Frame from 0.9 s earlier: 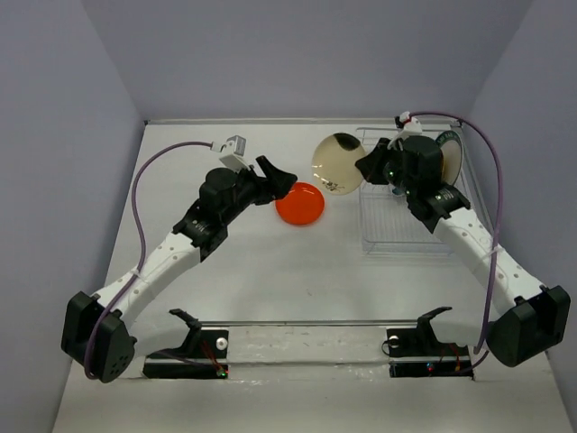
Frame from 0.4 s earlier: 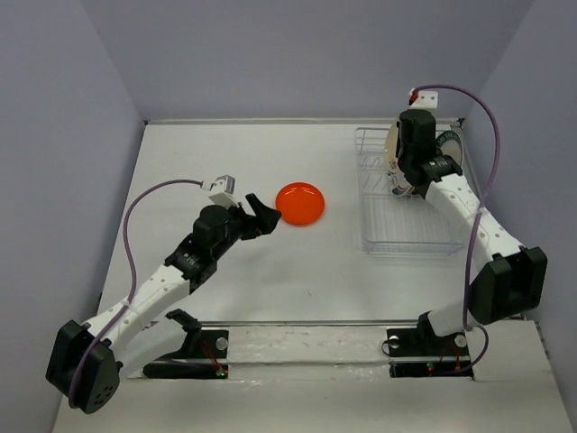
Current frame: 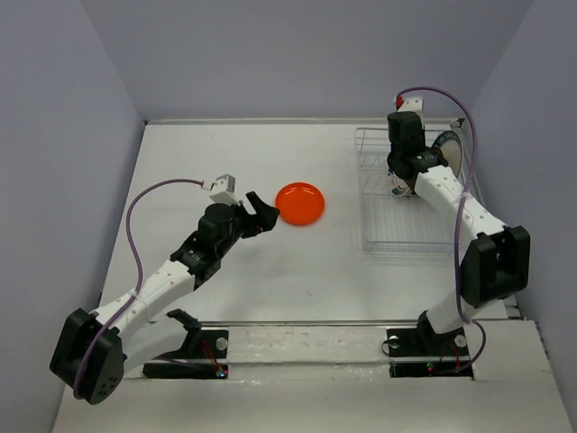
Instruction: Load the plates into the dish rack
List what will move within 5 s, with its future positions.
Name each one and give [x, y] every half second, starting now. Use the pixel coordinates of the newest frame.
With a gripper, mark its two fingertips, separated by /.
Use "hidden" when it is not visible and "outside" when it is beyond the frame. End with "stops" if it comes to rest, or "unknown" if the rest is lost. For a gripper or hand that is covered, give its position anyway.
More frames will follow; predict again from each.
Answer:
orange plate: [299, 204] [299, 204] [299, 204] [299, 204] [301, 202] [303, 200] [301, 195] [299, 195] [309, 201] [373, 145] [388, 149]
robot's left gripper: [255, 215]/[278, 209] [254, 217]/[277, 211] [255, 216]/[277, 209] [265, 205]/[284, 199] [271, 206]/[282, 203] [277, 204]/[282, 203] [275, 200]/[275, 200] [279, 198]/[279, 198] [278, 202]/[281, 202] [250, 189]/[277, 191] [220, 197]/[251, 200]
robot's right gripper: [418, 148]/[418, 148] [410, 155]/[410, 155] [401, 161]/[413, 160] [391, 141]/[416, 143] [351, 178]/[370, 176] [331, 201]/[346, 199] [327, 207]/[346, 203] [312, 218]/[330, 213] [320, 205]/[321, 205] [385, 147]/[386, 147] [405, 149]/[406, 149]

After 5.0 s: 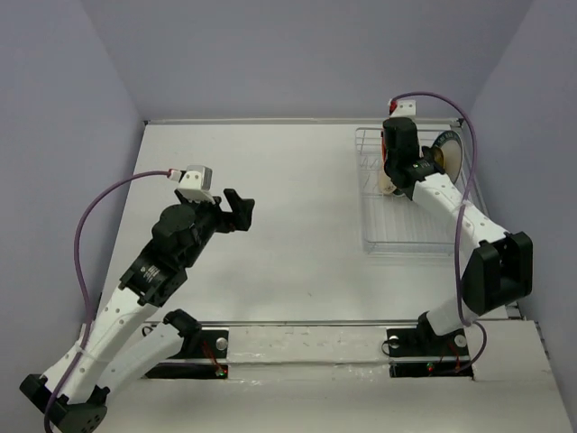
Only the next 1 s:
orange plate: [388, 149] hidden [380, 176]
robot's right gripper: [404, 149]/[405, 149] [402, 154]/[403, 154] [392, 167]/[400, 167]

